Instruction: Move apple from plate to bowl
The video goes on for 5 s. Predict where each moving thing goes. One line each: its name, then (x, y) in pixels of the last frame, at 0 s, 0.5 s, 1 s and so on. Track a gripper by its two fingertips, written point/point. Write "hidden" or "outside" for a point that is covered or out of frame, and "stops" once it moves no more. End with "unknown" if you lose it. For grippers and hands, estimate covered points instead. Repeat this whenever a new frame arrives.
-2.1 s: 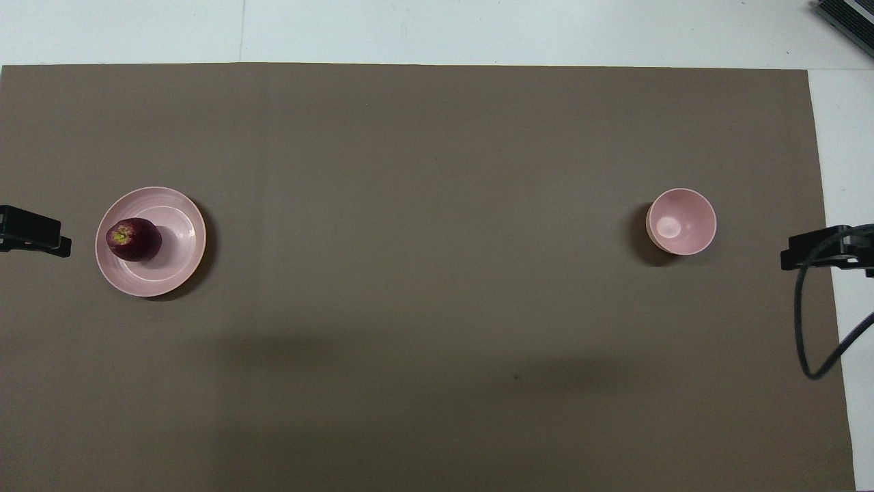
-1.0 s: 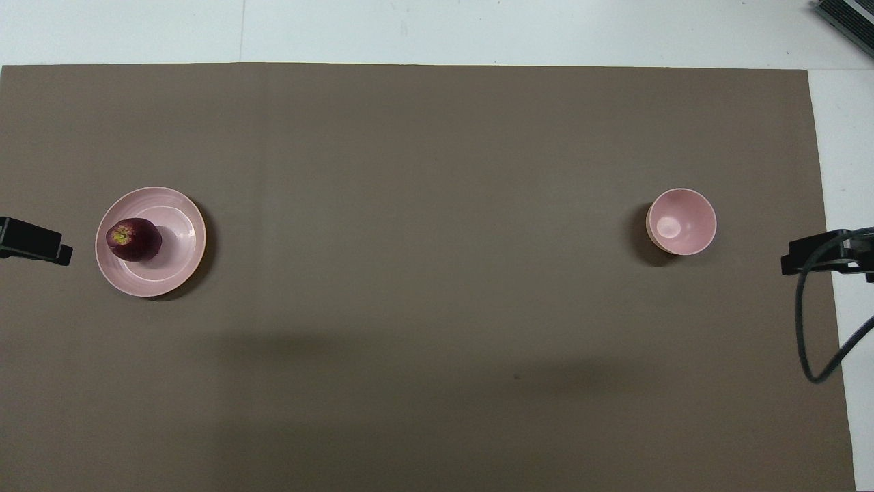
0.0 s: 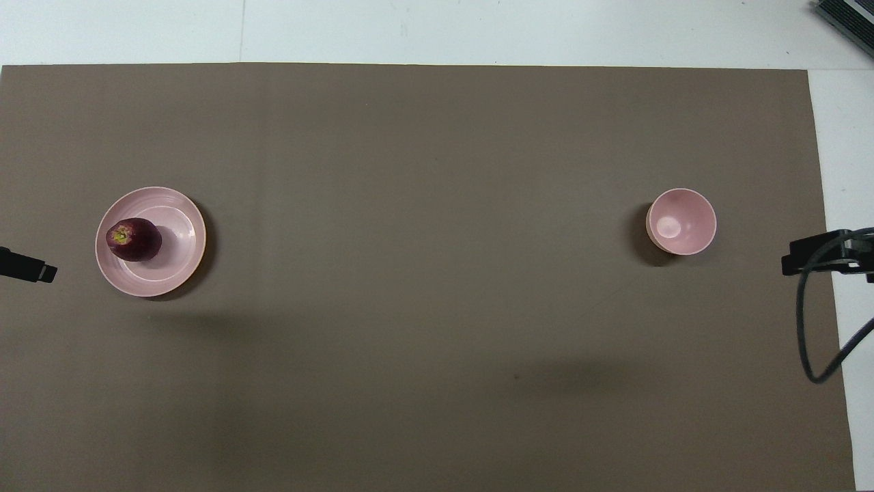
dark red apple: (132, 239) (132, 239) (132, 239) (132, 239) (136, 240) (152, 242) (182, 242) (213, 238) (264, 232) (307, 233) (396, 255)
robot's left gripper: (45, 274)/outside (86, 257)/(33, 243) (131, 244)/(81, 236) (147, 246)/(97, 241) (160, 243)/(112, 241) (164, 246)/(126, 245) (182, 237)/(144, 249) (241, 218)/(212, 246) (288, 217)/(266, 255) (328, 207)/(315, 256) (422, 232)/(406, 286)
robot's right gripper: (869, 274)/(790, 266) (869, 274)/(790, 266) (869, 274)/(790, 267) (869, 274)/(790, 267) (869, 274)/(790, 267) (869, 274)/(790, 267) (858, 275)/(786, 265) (820, 278)/(768, 261) (757, 293)/(720, 272) (711, 302)/(690, 278) (652, 281)/(651, 255)

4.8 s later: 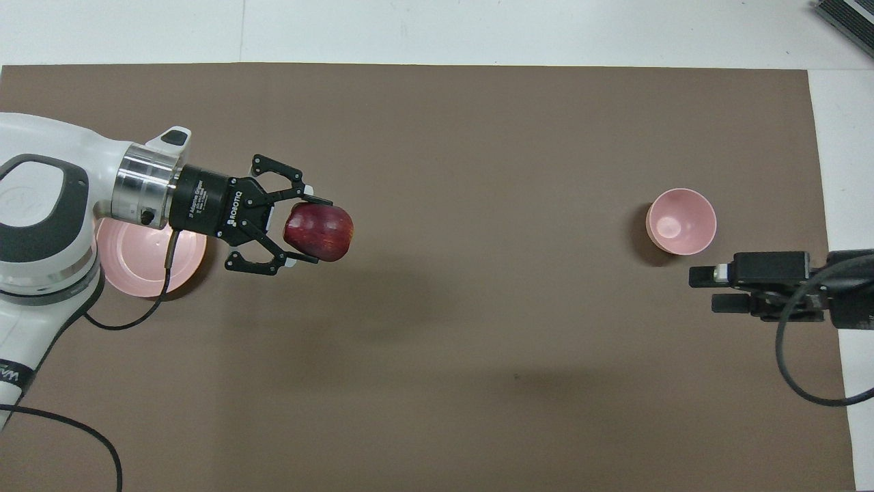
dark red apple: (318, 231) (474, 280) (540, 303) (588, 313) (601, 305) (615, 317) (616, 317) (616, 317) (615, 316) (606, 299) (605, 297)
robot's left gripper: (372, 216)/(357, 268) (497, 255)/(482, 311) (587, 301)/(575, 361) (593, 275)/(591, 333) (609, 275)/(611, 334) (622, 285)/(624, 346) (622, 285)/(624, 346) (623, 286)/(625, 346) (612, 268)/(618, 328) (610, 265)/(616, 324) (606, 264)/(610, 340)
robot's right gripper: (681, 293)/(670, 271) (619, 276)/(620, 247) (594, 274)/(595, 246) (596, 294)/(598, 269) (598, 300)/(602, 274) (597, 299)/(600, 275) (597, 300)/(599, 276) (597, 303)/(600, 278) (589, 312)/(590, 290) (586, 313)/(585, 295) (586, 315)/(584, 297)

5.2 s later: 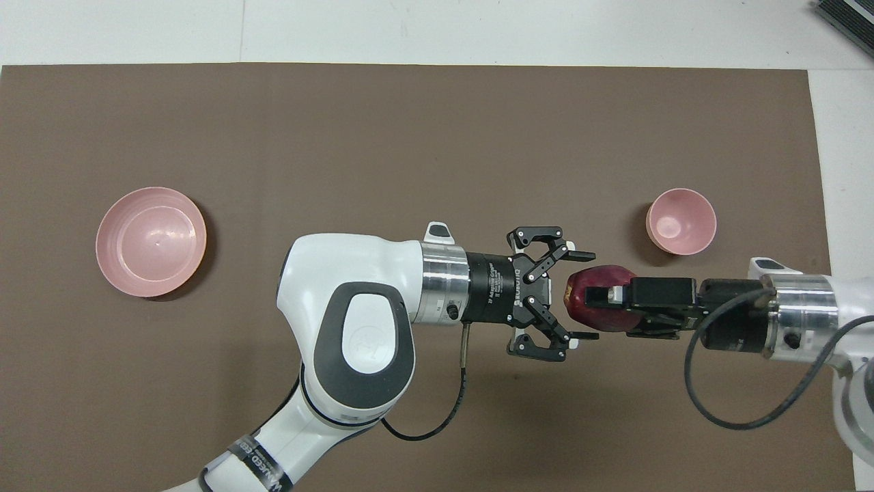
dark red apple: (605, 298) (614, 294) (663, 275) (700, 235) (699, 206) (683, 204) (676, 209) (677, 214) stops
robot's left gripper: (589, 257)/(592, 331) (504, 226)/(496, 291) (406, 202)/(389, 256) (359, 170)/(342, 228) (264, 130)/(256, 197) (219, 117)/(201, 182) (159, 128)/(124, 182) (130, 158)/(73, 180) (84, 191)/(13, 186) (74, 210)/outside (69, 217)/outside
robot's right gripper: (587, 314)/(584, 296) (623, 304)/(606, 288) (701, 271)/(667, 261) (734, 224)/(690, 230) (710, 205)/(669, 215) (700, 209)/(660, 218) (702, 213)/(662, 221) (708, 214)/(658, 225) (723, 205)/(669, 215) (754, 235)/(693, 237) (818, 252)/(745, 253)

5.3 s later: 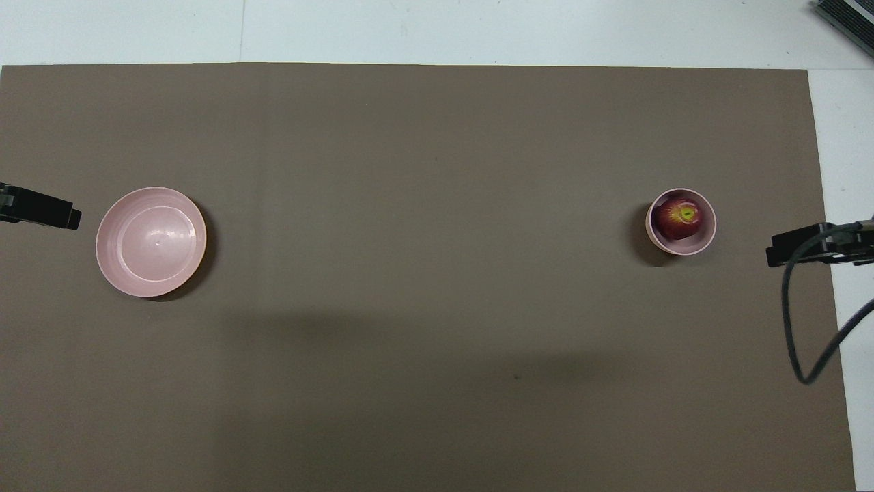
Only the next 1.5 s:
robot's right gripper: (856, 257)/(777, 258) (855, 269)/(777, 269) (861, 274)/(784, 275) (859, 276)/(781, 277)

